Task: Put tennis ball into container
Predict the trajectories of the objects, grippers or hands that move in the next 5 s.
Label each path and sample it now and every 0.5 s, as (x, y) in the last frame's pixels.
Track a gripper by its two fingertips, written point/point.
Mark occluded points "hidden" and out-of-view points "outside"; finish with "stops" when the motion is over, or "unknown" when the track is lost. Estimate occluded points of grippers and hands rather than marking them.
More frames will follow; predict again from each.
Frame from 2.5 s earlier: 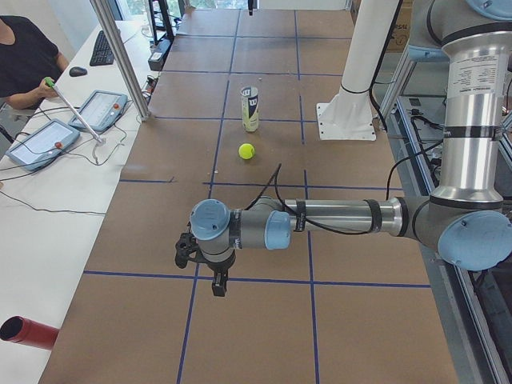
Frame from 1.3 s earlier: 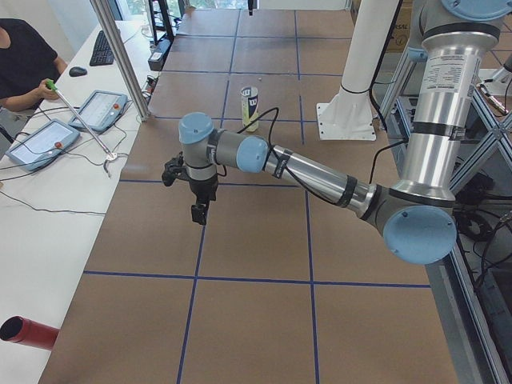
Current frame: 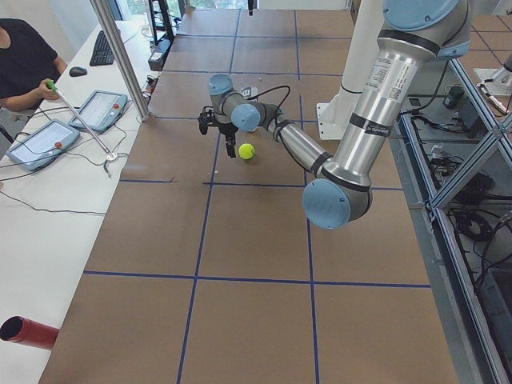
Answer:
yellow tennis ball: (246, 151) (246, 151) (246, 151) (246, 151) (246, 151) (246, 151) (243, 137) (240, 122) (237, 107) (240, 97) (243, 86)
robot's left gripper: (233, 157)/(233, 140) (242, 157)/(241, 140) (241, 158)/(240, 142) (239, 159)/(238, 143) (244, 158)/(243, 142) (246, 158)/(245, 143) (248, 154)/(248, 143) (249, 138)/(248, 127) (236, 110)/(236, 100) (234, 89)/(233, 79) (242, 88)/(241, 79)

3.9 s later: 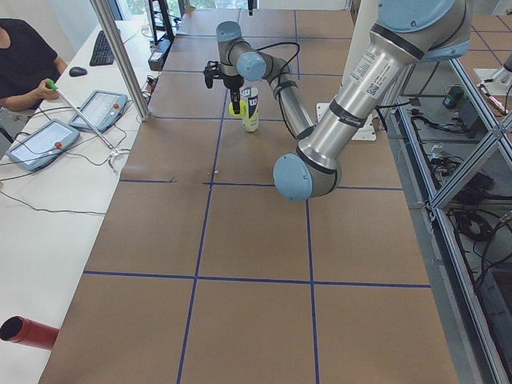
yellow tennis ball: (237, 109) (240, 98) (243, 88) (246, 83) (250, 84) (250, 90) (250, 94) hidden hidden (250, 96) (250, 96)
robot's left gripper: (238, 115)/(237, 105) (233, 90)/(233, 81) (241, 88)/(240, 79) (247, 87)/(246, 77) (250, 90)/(248, 80) (251, 92)/(249, 77) (248, 88)/(246, 72) (223, 100)/(221, 82) (207, 156)/(211, 135) (217, 224)/(225, 201) (231, 271)/(238, 244)

